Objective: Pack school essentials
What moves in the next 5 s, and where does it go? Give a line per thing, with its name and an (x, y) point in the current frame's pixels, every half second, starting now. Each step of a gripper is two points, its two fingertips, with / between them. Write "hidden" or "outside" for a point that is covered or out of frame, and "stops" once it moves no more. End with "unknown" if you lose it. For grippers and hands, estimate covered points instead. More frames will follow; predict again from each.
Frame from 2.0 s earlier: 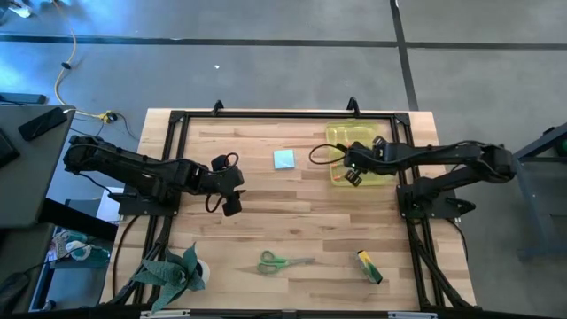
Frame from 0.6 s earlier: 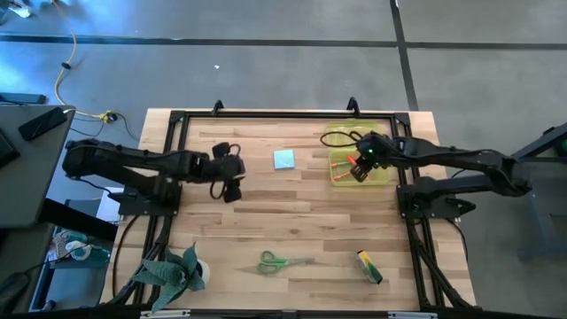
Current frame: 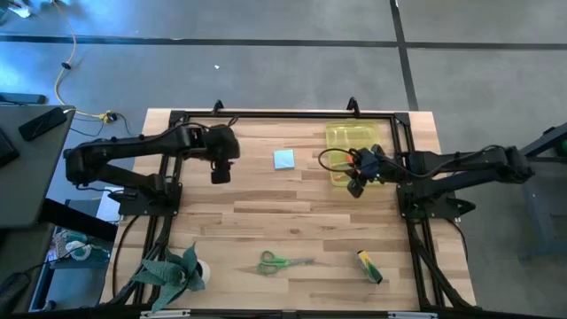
pink eraser: hidden hidden hidden hidden hidden hidden hidden (283, 170) (292, 185) (295, 191) (295, 190)
robot's left gripper: (232, 153)/(232, 163) (227, 161)/(226, 170) (228, 158)/(227, 167) (228, 156)/(227, 164) (227, 160)/(227, 164) (228, 164)/(228, 164) (248, 168)/(248, 169) (286, 171)/(286, 172) (298, 186)/(297, 186) stops
robot's right gripper: (345, 171)/(348, 166) (342, 170)/(346, 164) (341, 170)/(344, 164) (341, 170)/(344, 164) (341, 170)/(344, 164) (340, 173)/(344, 167) (338, 187)/(340, 180) (332, 193)/(332, 185) (313, 193)/(314, 185) (298, 197)/(299, 188) (296, 193)/(296, 191)

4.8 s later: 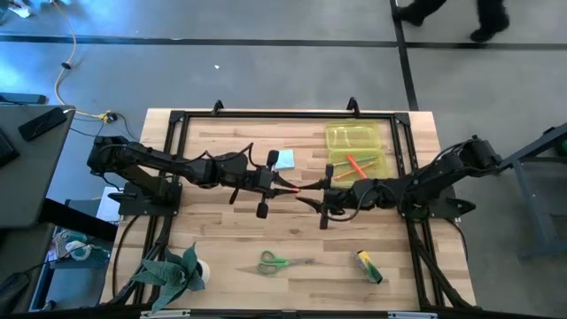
pink eraser: (295, 191) (295, 189) (296, 187) (304, 177) (323, 162) (334, 159) (341, 158) (342, 159) hidden hidden hidden
robot's left gripper: (299, 189)/(299, 190) (299, 188)/(299, 190) (298, 181)/(298, 188) (295, 168)/(296, 182) (288, 174)/(289, 187) (284, 174)/(285, 188) (284, 174)/(285, 188) (284, 175)/(284, 188) (282, 174)/(282, 187) (282, 174)/(282, 187) (288, 172)/(288, 185)
robot's right gripper: (296, 197)/(296, 189) (295, 189)/(296, 187) (296, 187)/(296, 187) (302, 178)/(302, 177) (323, 154)/(324, 154) (336, 153)/(336, 153) (340, 163)/(341, 163) (338, 164)/(344, 160) (343, 170)/(349, 164) (344, 169)/(349, 161) (339, 168)/(345, 161)

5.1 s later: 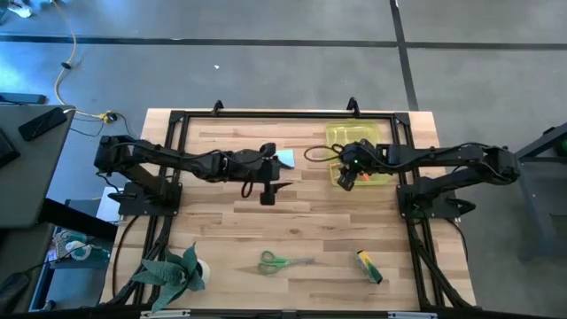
orange marker: (358, 168) (358, 168) (358, 168) (358, 168) (359, 168) hidden hidden hidden hidden (366, 159) (366, 159)
robot's left gripper: (293, 169)/(293, 182) (319, 157)/(319, 170) (335, 151)/(335, 163) (333, 150)/(334, 162) (335, 152)/(334, 164) (325, 148)/(325, 160) (298, 156)/(297, 168) (285, 180)/(282, 192) (270, 185)/(268, 197) (256, 163)/(257, 175) (241, 146)/(244, 158)
robot's right gripper: (339, 168)/(344, 161) (340, 169)/(343, 160) (339, 170)/(342, 161) (336, 168)/(339, 159) (336, 162)/(339, 153) (339, 162)/(343, 154) (337, 166)/(341, 158) (326, 189)/(328, 180) (315, 208)/(316, 197) (295, 224)/(295, 212) (282, 239)/(281, 228)

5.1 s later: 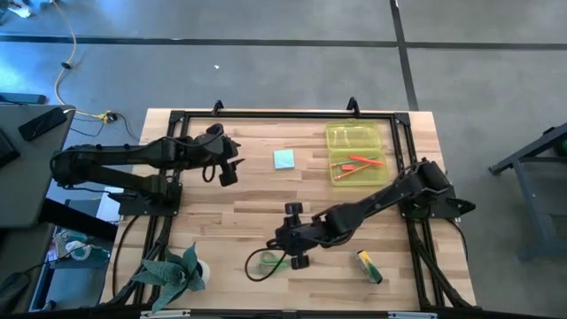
robot's right gripper: (280, 241)/(279, 230) (277, 248)/(276, 236) (272, 268)/(269, 257) (268, 271)/(266, 260) (268, 266)/(266, 256) (280, 253)/(278, 243) (282, 245)/(282, 241) (284, 242)/(283, 239) (288, 232)/(288, 229) (294, 213)/(294, 210) (319, 177)/(320, 173)

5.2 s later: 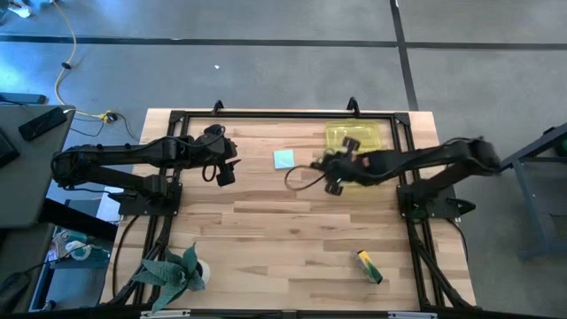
robot's left gripper: (237, 147)/(240, 159) (237, 147)/(240, 159) (237, 147)/(240, 159) (237, 147)/(240, 159) (237, 147)/(240, 159) (237, 147)/(240, 159) (237, 147)/(240, 159) (237, 147)/(240, 159) (238, 146)/(242, 158) (244, 136)/(251, 152) (258, 129)/(264, 148)
robot's right gripper: (328, 162)/(330, 159) (343, 156)/(345, 153) (347, 160)/(348, 157) (349, 163)/(353, 155) (345, 159)/(350, 150) (372, 149)/(381, 142) (388, 153)/(397, 149) (389, 159)/(398, 153) (390, 160)/(398, 154) (385, 159)/(395, 153) (359, 163)/(367, 157)

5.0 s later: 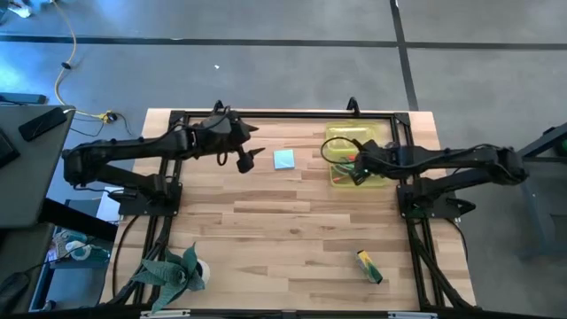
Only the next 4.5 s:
robot's left gripper: (258, 129)/(264, 148) (275, 130)/(279, 148) (283, 130)/(286, 148) (284, 139)/(286, 155) (286, 147)/(287, 165) (286, 150)/(286, 169) (285, 150)/(286, 168) (287, 155)/(287, 168) stops
robot's right gripper: (359, 163)/(367, 157) (347, 167)/(354, 160) stops

